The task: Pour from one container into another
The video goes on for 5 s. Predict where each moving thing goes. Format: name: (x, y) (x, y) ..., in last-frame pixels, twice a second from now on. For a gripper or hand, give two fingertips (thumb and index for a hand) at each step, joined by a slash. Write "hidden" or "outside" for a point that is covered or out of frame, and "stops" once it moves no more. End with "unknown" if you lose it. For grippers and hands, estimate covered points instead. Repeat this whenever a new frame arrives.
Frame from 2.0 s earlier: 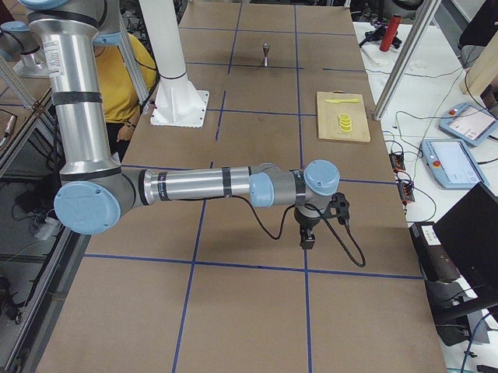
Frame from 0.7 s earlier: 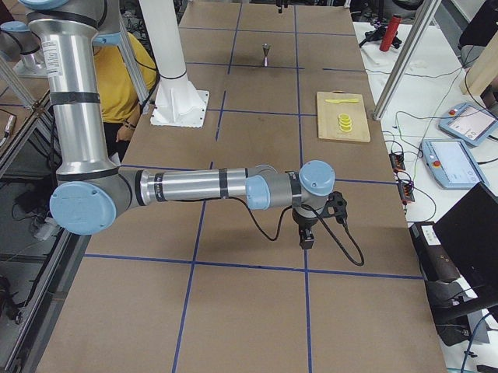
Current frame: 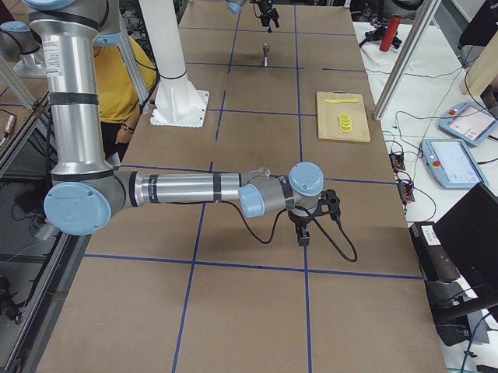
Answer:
robot's left gripper: (274, 33)/(267, 38) (264, 34)/(255, 37) (261, 40)/(253, 44) (256, 47)/(250, 51) (254, 49)/(249, 56) (254, 59)/(249, 66) (257, 57)/(253, 64) (257, 56)/(254, 64) (260, 54)/(257, 62) (263, 55)/(261, 63) (264, 57)/(262, 65)

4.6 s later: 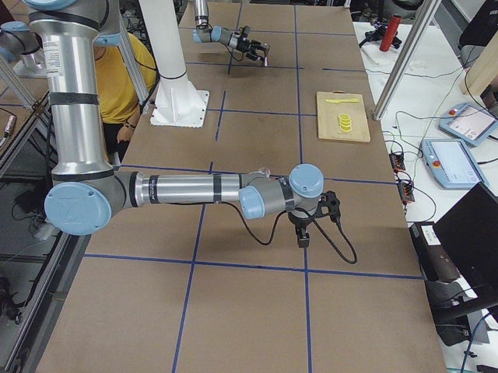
robot's left gripper: (263, 56)/(261, 64) (265, 57)/(263, 65) (267, 57)/(265, 64) (268, 59)/(267, 64) (269, 61)/(268, 62) (271, 57)/(271, 59) stops
robot's right gripper: (296, 217)/(301, 242) (296, 217)/(301, 242) (296, 217)/(301, 241) (297, 216)/(301, 241) (297, 216)/(302, 241) (297, 214)/(303, 238) (299, 201)/(306, 225) (289, 179)/(298, 200) (281, 170)/(286, 190) (266, 158)/(268, 177) (250, 153)/(252, 170)

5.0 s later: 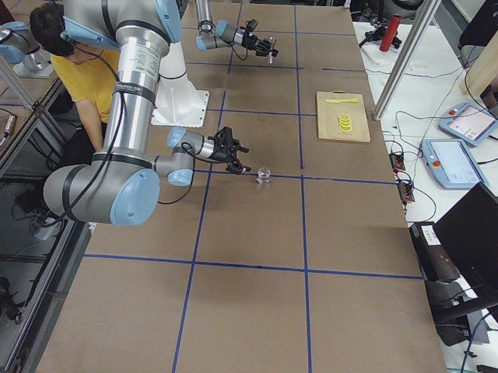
small clear glass cup: (264, 176) (264, 176) (264, 176) (264, 176) (264, 176) (264, 176) (264, 176) (264, 176) (264, 176) (266, 169) (269, 159)
robot's right gripper: (249, 154)/(251, 171) (245, 164)/(247, 179) (247, 166)/(248, 182) (249, 165)/(250, 180) (255, 169)/(255, 184) (261, 169)/(262, 184) (265, 171)/(265, 186) (266, 171)/(266, 186) (268, 173)/(268, 183) (268, 171)/(268, 180) (273, 156)/(274, 164)

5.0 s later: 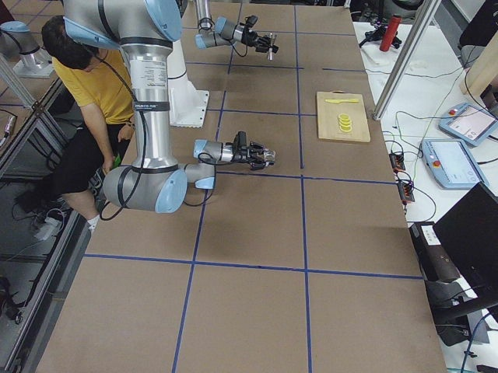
steel jigger: (272, 46) (271, 48) (271, 51) (271, 57) (271, 65) (272, 73) (269, 77) (265, 81) (263, 81) stops
small clear glass cup: (269, 158) (271, 146) (273, 133) (272, 121) (270, 108) (269, 95) (265, 88) (261, 82) (261, 80) (261, 77) (262, 74)
robot's left gripper: (275, 54)/(274, 56) (275, 56)/(274, 58) (275, 58)/(274, 60) (276, 67)/(275, 69) (277, 72)/(276, 74) (277, 80)/(275, 82) (272, 89)/(269, 90) (268, 91)/(264, 92) (265, 92)/(261, 93) (263, 93)/(259, 95) (262, 94)/(258, 95)
robot's right gripper: (273, 154)/(274, 162) (277, 137)/(278, 146) (278, 131)/(279, 139) (277, 119)/(278, 127) (276, 105)/(278, 112) (272, 94)/(274, 100) (268, 88)/(270, 93) (263, 83)/(265, 88) (261, 77)/(264, 80) stops

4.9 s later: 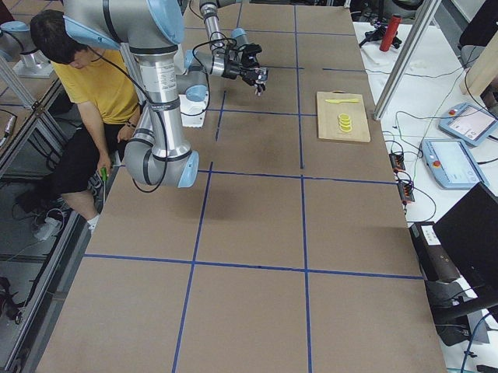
hand on the left: (108, 170)/(103, 176) (110, 170)/(105, 176) (111, 170)/(107, 176) (112, 170)/(107, 177) (113, 170)/(107, 176) (112, 168)/(107, 173) (112, 165)/(108, 172) stops

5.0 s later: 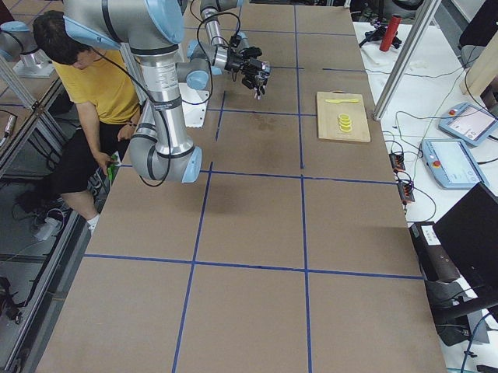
steel jigger: (260, 85) (260, 85) (260, 85) (260, 85) (260, 85) (263, 82) (266, 79) (270, 71) (274, 58) (279, 46) (278, 41)
small clear glass cup: (265, 68) (265, 68) (265, 68) (264, 67) (264, 64) (265, 66) (266, 68) (268, 76) (271, 87) (275, 99) (275, 100)
robot's left gripper: (261, 97)/(257, 98) (261, 97)/(257, 98) (261, 97)/(257, 98) (261, 97)/(257, 98) (261, 96)/(257, 97) (262, 95)/(258, 96) (266, 91)/(263, 93) (273, 81)/(270, 83) (283, 67)/(281, 69) (283, 52)/(281, 54) (280, 43)/(279, 44)
robot's right gripper: (266, 75)/(270, 72) (267, 76)/(270, 73) (266, 76)/(270, 72) (266, 74)/(270, 70) (266, 70)/(270, 67) (266, 66)/(270, 66) (267, 66)/(270, 69) (270, 73)/(272, 78) (276, 86)/(278, 92) (278, 101)/(280, 107) (279, 103)/(280, 110)

